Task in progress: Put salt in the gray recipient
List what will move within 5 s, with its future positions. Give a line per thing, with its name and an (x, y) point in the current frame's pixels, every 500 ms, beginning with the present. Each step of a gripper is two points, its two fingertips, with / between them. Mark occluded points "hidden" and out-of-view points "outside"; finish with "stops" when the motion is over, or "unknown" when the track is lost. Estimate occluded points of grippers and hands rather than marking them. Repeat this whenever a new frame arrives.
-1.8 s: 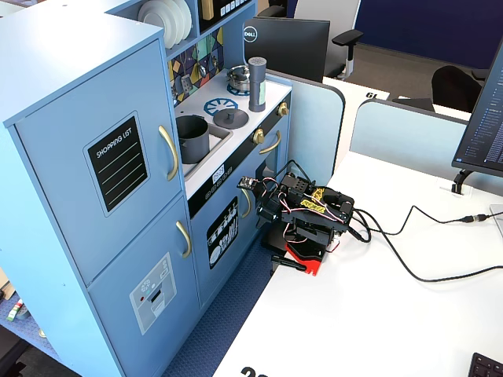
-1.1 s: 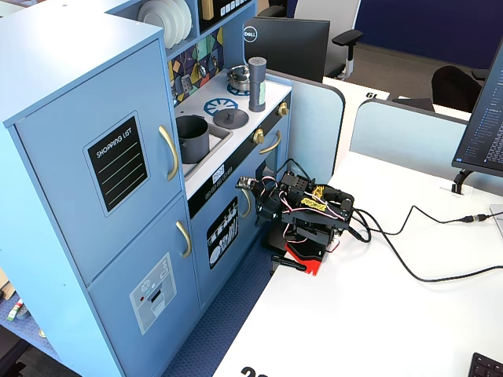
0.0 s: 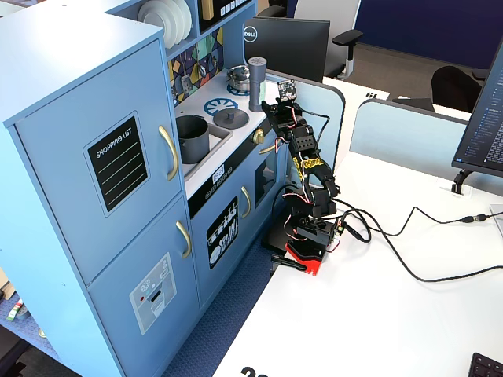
gray cylindrical salt shaker: (257, 84) (257, 84) (257, 84) (257, 84) (257, 84) (254, 83) (242, 81) (218, 76) (194, 82) (183, 92) (179, 102)
black robot gripper: (263, 102)/(275, 102) (256, 97)/(272, 97) (249, 92)/(269, 92) (242, 87)/(265, 86) (238, 83)/(261, 83) (239, 81)/(259, 81) (229, 77)/(247, 78) (205, 70)/(222, 74) (181, 72)/(195, 82) (172, 79)/(180, 96) (174, 87)/(173, 109)

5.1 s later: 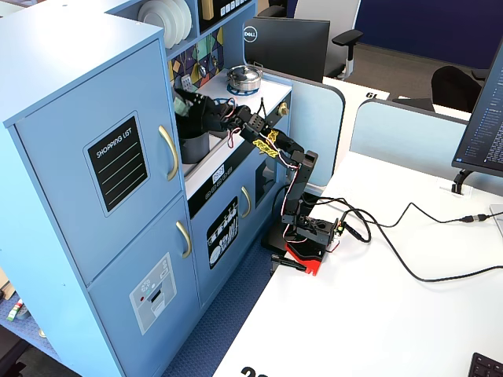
gray cylindrical salt shaker: (178, 104) (176, 104) (176, 106) (178, 109) (178, 109) (178, 108) (177, 95) (220, 67) (251, 70) (250, 81) (257, 83)
black robot gripper: (174, 89)/(172, 112) (172, 88)/(170, 111) (172, 90)/(170, 113) (173, 94)/(171, 116) (173, 94)/(171, 116) (173, 93)/(171, 115) (174, 77)/(174, 100) (210, 58)/(221, 73) (237, 68)/(258, 68) (237, 79)/(256, 79) (244, 82)/(263, 82)

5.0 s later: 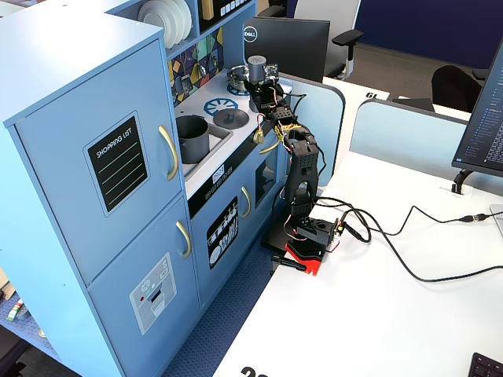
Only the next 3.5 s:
black robot gripper: (244, 82)/(263, 82) (244, 82)/(264, 83) (245, 84)/(266, 85) (249, 92)/(270, 91) (250, 120)/(267, 118) (247, 177)/(257, 178) (253, 213)/(257, 217) (257, 223)/(260, 225)

